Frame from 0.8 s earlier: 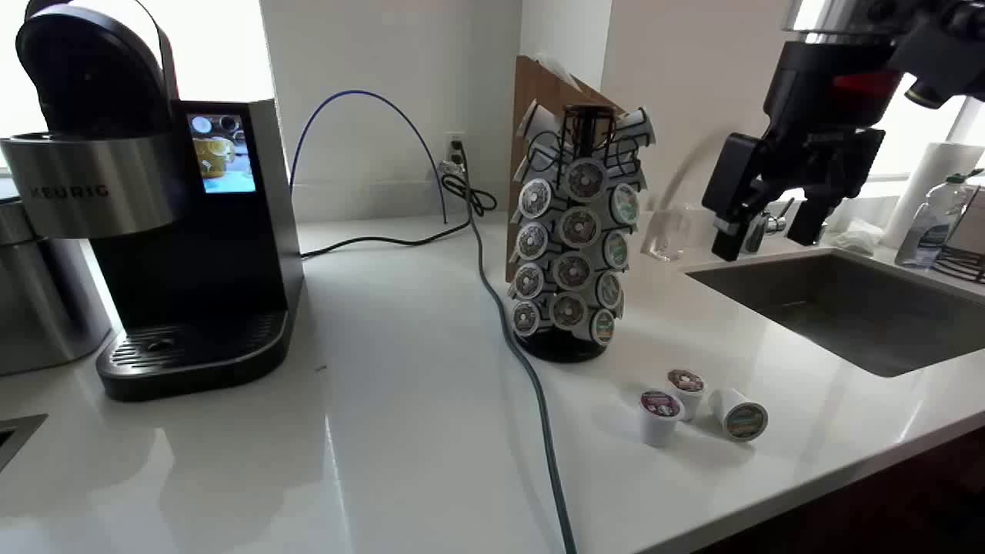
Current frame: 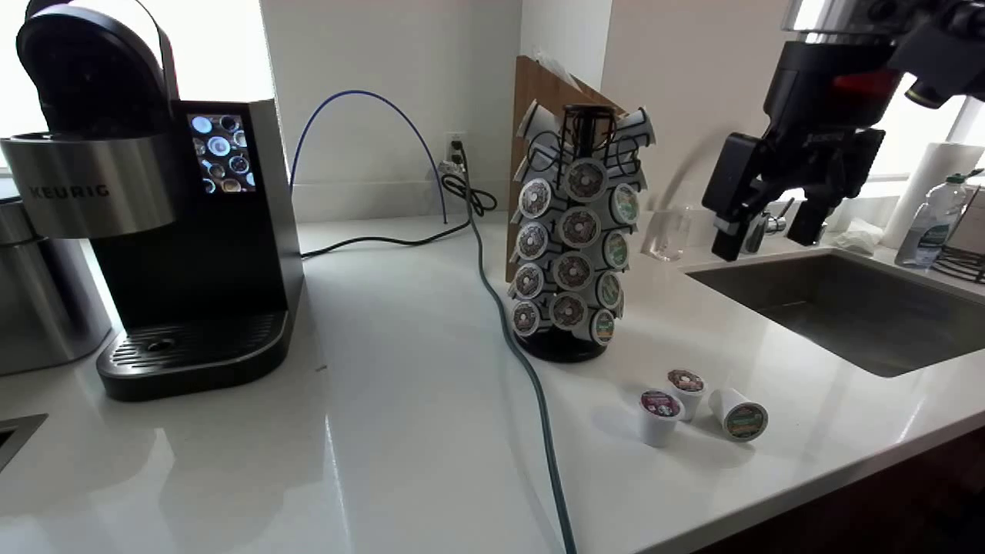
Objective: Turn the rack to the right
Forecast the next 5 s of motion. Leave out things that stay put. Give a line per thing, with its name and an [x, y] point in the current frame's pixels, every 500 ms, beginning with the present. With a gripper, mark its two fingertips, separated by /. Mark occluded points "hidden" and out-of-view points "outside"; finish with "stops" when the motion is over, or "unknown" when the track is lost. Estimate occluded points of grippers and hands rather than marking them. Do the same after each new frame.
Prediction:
gripper: [795, 244]/[725, 258] [766, 259]/[702, 276] [749, 290]/[687, 312] [747, 251]/[682, 265] [752, 134]/[688, 137] [738, 62]/[685, 65] [722, 54]/[673, 57] [645, 47]/[618, 50] [585, 67]/[582, 68] [577, 79]/[576, 79] [578, 89]/[578, 89]

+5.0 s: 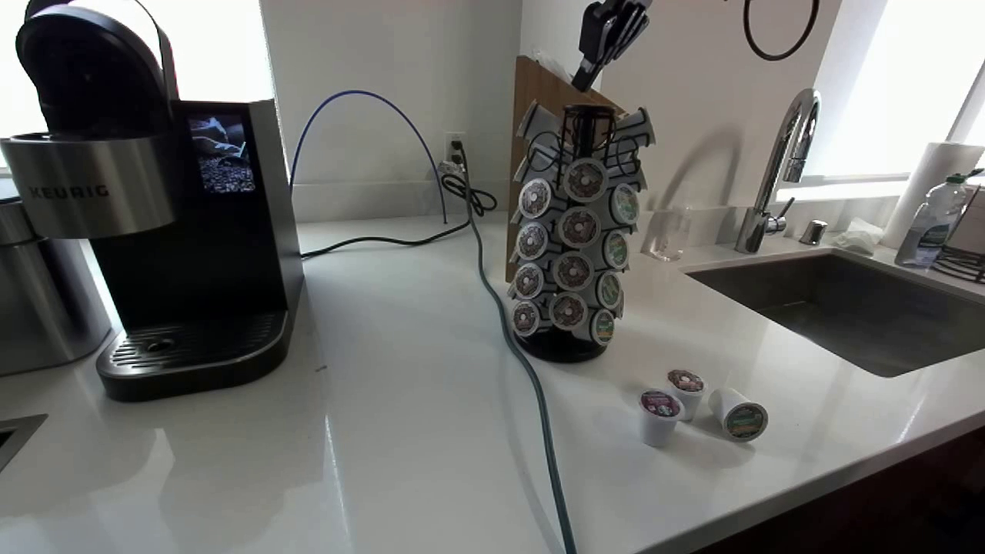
gripper: [578, 89]/[578, 89] [578, 97]/[578, 97] [583, 101]/[582, 101] [592, 101]/[591, 101] [593, 101]/[593, 102] [600, 103]/[600, 103] [600, 103]/[600, 103] [603, 103]/[602, 103] [605, 104]/[604, 104] [625, 90]/[600, 88] [676, 49]/[622, 38]

